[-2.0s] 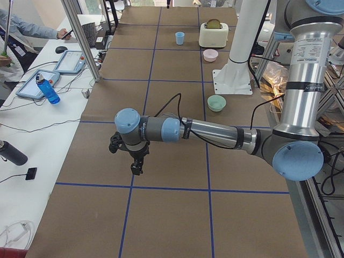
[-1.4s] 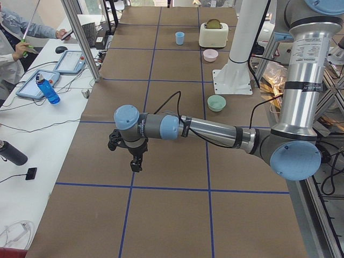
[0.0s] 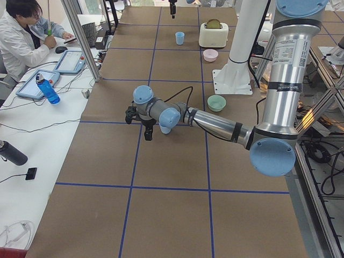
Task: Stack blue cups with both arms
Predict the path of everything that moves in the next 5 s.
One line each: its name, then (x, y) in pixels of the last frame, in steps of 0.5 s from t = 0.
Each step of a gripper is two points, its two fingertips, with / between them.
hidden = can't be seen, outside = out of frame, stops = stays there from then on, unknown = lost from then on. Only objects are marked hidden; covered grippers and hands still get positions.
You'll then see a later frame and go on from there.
light blue cup: (166, 124) (166, 124) (166, 124) (167, 123) (167, 121) (167, 117) (162, 103) (160, 91) (161, 84) (162, 79) (162, 76)
robot's left gripper: (151, 139)/(153, 125) (158, 135)/(160, 121) (162, 134)/(164, 121) (166, 133)/(168, 122) (168, 131)/(169, 125) (167, 123)/(167, 123) (160, 107)/(160, 107) (160, 93)/(160, 93) (161, 85)/(161, 85) (163, 81)/(163, 80) (162, 79)/(162, 79)
robot's right gripper: (173, 18)/(171, 15) (176, 22)/(174, 19) (178, 26)/(176, 23) (178, 27)/(176, 23) (178, 28)/(176, 25) (177, 30)/(175, 27) (177, 31)/(175, 28) (177, 32)/(176, 29) (179, 33)/(177, 30) (179, 35)/(179, 33) (179, 35)/(179, 34)

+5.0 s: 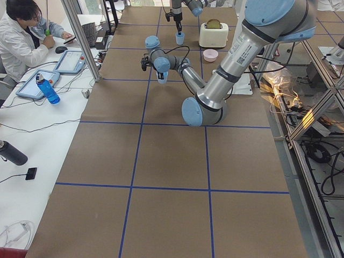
light blue cup: (180, 38) (178, 37) (176, 35) (172, 34) (168, 34) (166, 37) (164, 46) (163, 53) (161, 60) (163, 63) (165, 65)
robot's left gripper: (162, 79)/(162, 79) (162, 78)/(162, 77) (164, 77)/(164, 76) (165, 77)/(165, 76) (163, 78)/(163, 71) (155, 84)/(156, 73) (149, 95)/(153, 84) (145, 108)/(151, 97) (142, 115)/(148, 104) stops
robot's right gripper: (179, 35)/(179, 34) (179, 35)/(178, 35) (176, 32)/(176, 32) (170, 29)/(170, 29) (166, 28)/(166, 28) (165, 32)/(165, 32) (164, 42)/(164, 42) (161, 50)/(161, 50) (161, 56)/(161, 56) (163, 59)/(163, 59) (164, 61)/(164, 60)

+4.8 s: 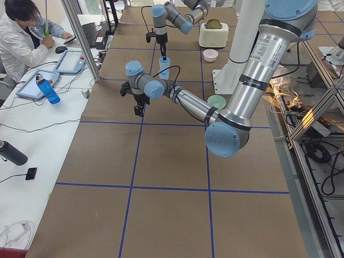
light blue cup: (164, 65) (165, 66) (165, 66) (164, 71) stops
robot's left gripper: (142, 116)/(148, 105) (142, 116)/(148, 105) (142, 116)/(148, 105) (142, 116)/(148, 104) (141, 115)/(147, 104) (136, 116)/(143, 105) (127, 124)/(136, 112) (115, 145)/(126, 130) (120, 168)/(130, 150) (131, 178)/(138, 159) (133, 180)/(141, 161)
robot's right gripper: (164, 60)/(164, 60) (164, 61)/(164, 61) (164, 61)/(164, 61) (164, 62)/(164, 60) (161, 60)/(161, 55) (150, 46)/(151, 41) (146, 30)/(147, 25) (148, 20)/(149, 14) (153, 13)/(154, 8) (161, 6)/(162, 2) (164, 3)/outside

